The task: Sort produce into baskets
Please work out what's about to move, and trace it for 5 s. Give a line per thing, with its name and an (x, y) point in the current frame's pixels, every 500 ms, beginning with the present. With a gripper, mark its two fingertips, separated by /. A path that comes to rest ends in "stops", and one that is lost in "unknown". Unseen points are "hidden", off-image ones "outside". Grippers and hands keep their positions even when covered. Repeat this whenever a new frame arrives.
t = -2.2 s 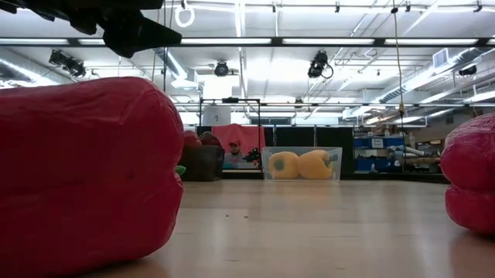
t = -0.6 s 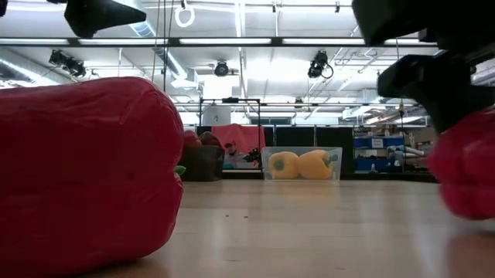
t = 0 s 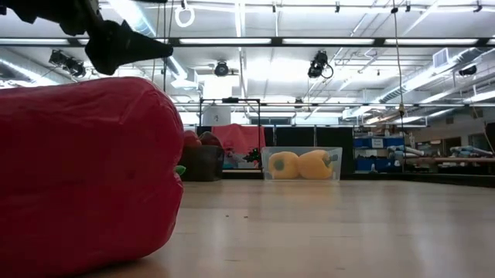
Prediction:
red bell pepper: (80, 176) (80, 176) (80, 176) (80, 176) (86, 177) (113, 179) (127, 176) (130, 176) (220, 175) (336, 156) (461, 71)
robot's left gripper: (171, 49)/outside (180, 21)/outside outside (136, 22)/outside (97, 143)/outside (160, 185)/(116, 183) (163, 157)/(112, 133) (95, 158)/outside (185, 191)/(142, 195) (222, 170)/(210, 161) (216, 138)/(200, 117)
robot's right gripper: outside outside outside/(480, 47) outside/(207, 15) outside/(193, 54) (273, 49)/(224, 109) (258, 52)/(234, 113) (231, 8)/(226, 100) (275, 124)/(239, 159) (299, 187)/(272, 201) outside/(441, 100)

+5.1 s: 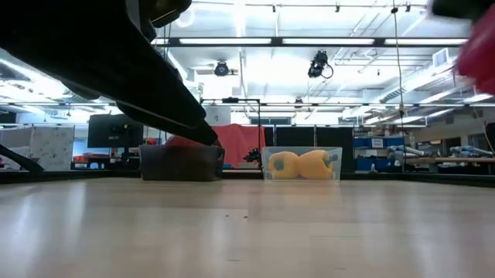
robot's left gripper: (216, 139)/(202, 120) (222, 142)/(213, 125) (235, 86)/(232, 55) (204, 47)/(207, 21) (168, 81)/(164, 64) (172, 76)/(172, 61) (149, 66)/(148, 63) (134, 68)/(134, 67) (136, 84)/(136, 84) (127, 75)/(127, 75) (127, 74)/(127, 73)
robot's right gripper: outside/(489, 78) outside outside (337, 47)/(348, 54) (227, 33)/(233, 44) (264, 33)/(263, 34) (332, 18)/(332, 18) (351, 35)/(351, 35) (366, 48)/(366, 48) (377, 50)/(377, 50) (389, 65)/(389, 65)

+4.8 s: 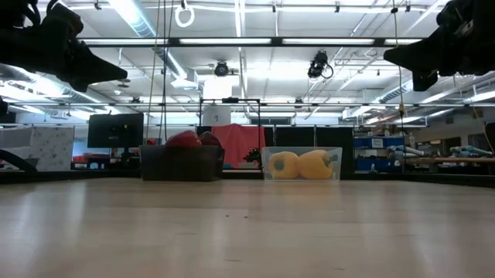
robot's left gripper: (127, 74)/(127, 74) (130, 70)/(130, 70) (131, 71)/(131, 70) (132, 74)/(131, 74) (130, 74)/(129, 73) (130, 64)/(130, 63) stops
robot's right gripper: (384, 56)/(384, 56) (389, 69)/(389, 69) (388, 66)/(388, 67) (386, 69)/(386, 71) stops

